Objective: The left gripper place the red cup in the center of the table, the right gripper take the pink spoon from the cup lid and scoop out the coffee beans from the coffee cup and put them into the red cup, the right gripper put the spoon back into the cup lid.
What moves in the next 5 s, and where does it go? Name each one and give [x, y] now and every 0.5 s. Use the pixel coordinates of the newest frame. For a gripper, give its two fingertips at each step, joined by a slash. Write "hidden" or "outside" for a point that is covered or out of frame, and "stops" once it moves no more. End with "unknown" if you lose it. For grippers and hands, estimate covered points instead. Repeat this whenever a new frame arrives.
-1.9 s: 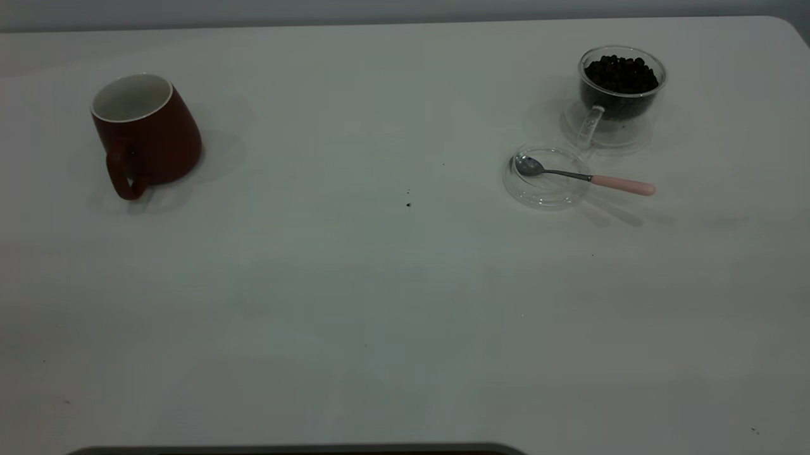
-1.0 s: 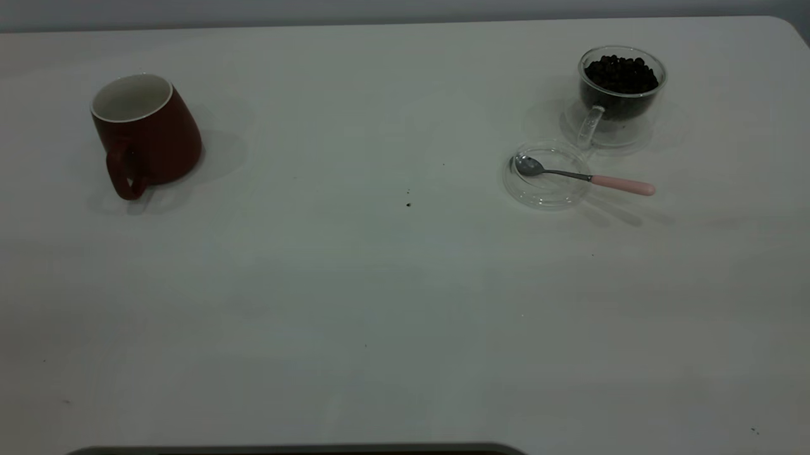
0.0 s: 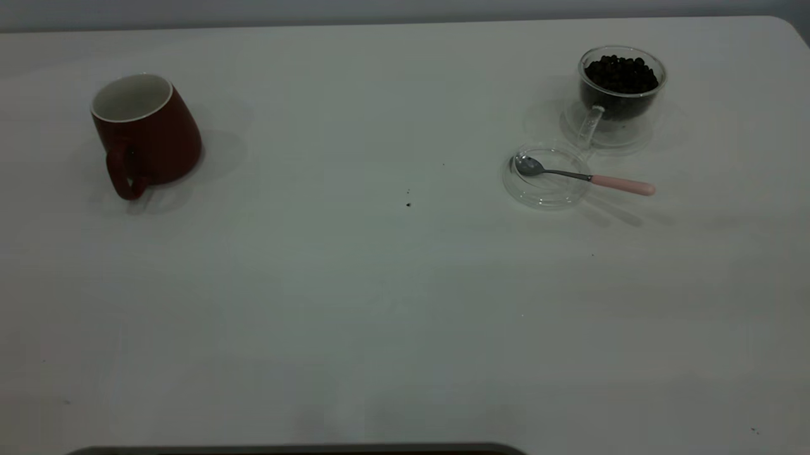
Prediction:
red cup: [147, 134] [147, 134] [147, 134] [147, 134] [194, 132] [298, 140] [342, 143] [351, 143] stops
robot's left gripper: outside outside outside [39, 48]/[35, 94] [122, 83]/[111, 126] [252, 88]/[242, 134] [264, 46]/[270, 95] outside outside outside outside

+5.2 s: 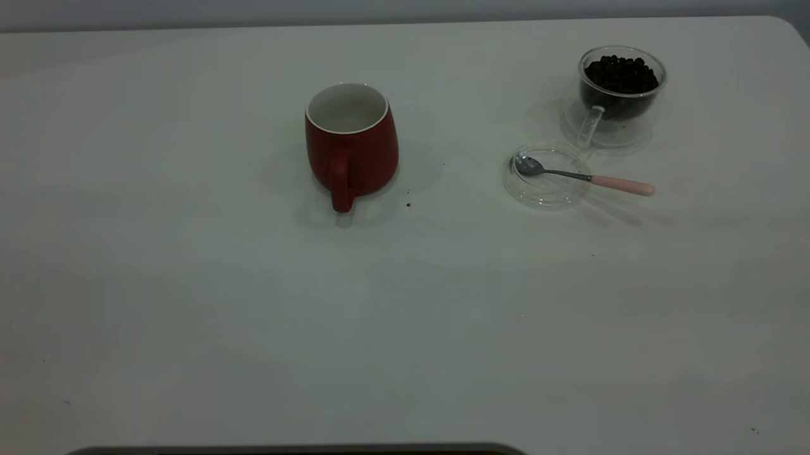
robot's right gripper: outside outside outside outside outside outside outside outside [778, 2]/outside [713, 104]/[745, 167] [668, 148]/[694, 205]

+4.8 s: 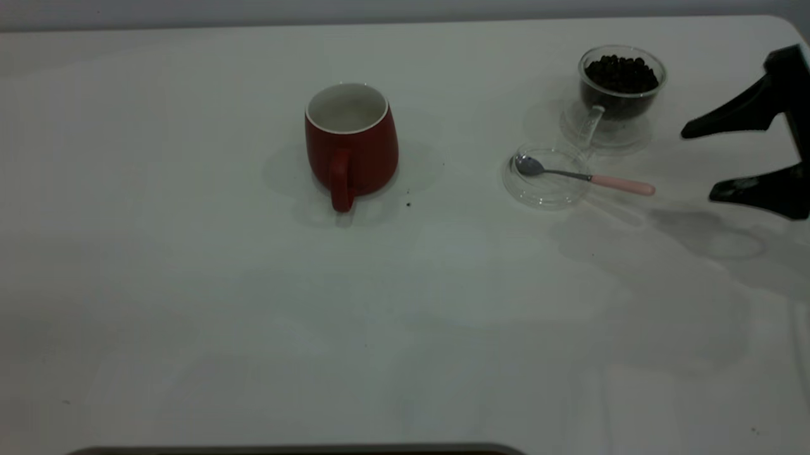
pink-handled spoon: [583, 177] [583, 177] [582, 173] [578, 165] [575, 161] [573, 157] [600, 82] [673, 35] [686, 54] [696, 67] [695, 63]
robot's right gripper: [687, 135]/[714, 194] [643, 158]/[669, 212] [618, 158]/[640, 202] [615, 142]/[629, 177] [619, 144]/[626, 163] [624, 150]/[627, 158] [669, 63]/[673, 71] [730, 7]/[737, 13] [765, 33]/[772, 39] [735, 55]/[741, 62] [729, 57]/[732, 67]

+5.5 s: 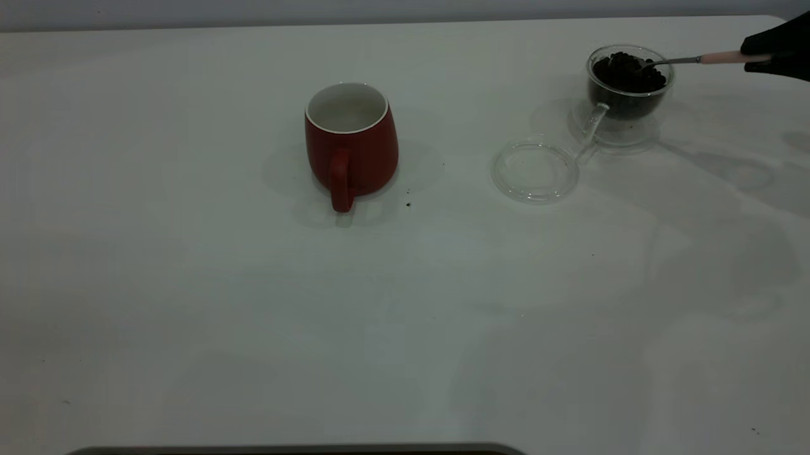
pink-handled spoon: [694, 59] [700, 46] [706, 33] [650, 24] [530, 20] [451, 38] [434, 67] [431, 87] [485, 73] [526, 88] [558, 124]
robot's right gripper: [749, 51]/[751, 61] [765, 40]/[766, 50] [778, 28]/[778, 39] [736, 22]/[736, 33] [595, 7]/[596, 19] [509, 25]/[512, 36] [486, 50]/[490, 60] [474, 71]/[480, 75] [491, 58]/[496, 63] [658, 106]/[662, 116] [650, 154]/[653, 163]

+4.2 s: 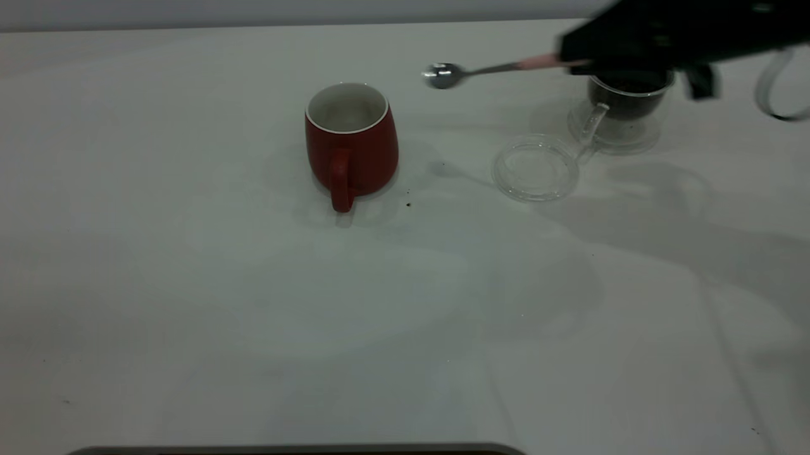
pink-handled spoon: [506, 67] [539, 103] [571, 138] [584, 161] [572, 167] stops
robot's right gripper: [562, 53]/[567, 61] [662, 143]/[665, 153] [647, 153]/[649, 162] [628, 166]/[630, 174] [621, 168]/[624, 176] [617, 154]/[629, 192] [690, 163]/[724, 204] outside outside outside outside

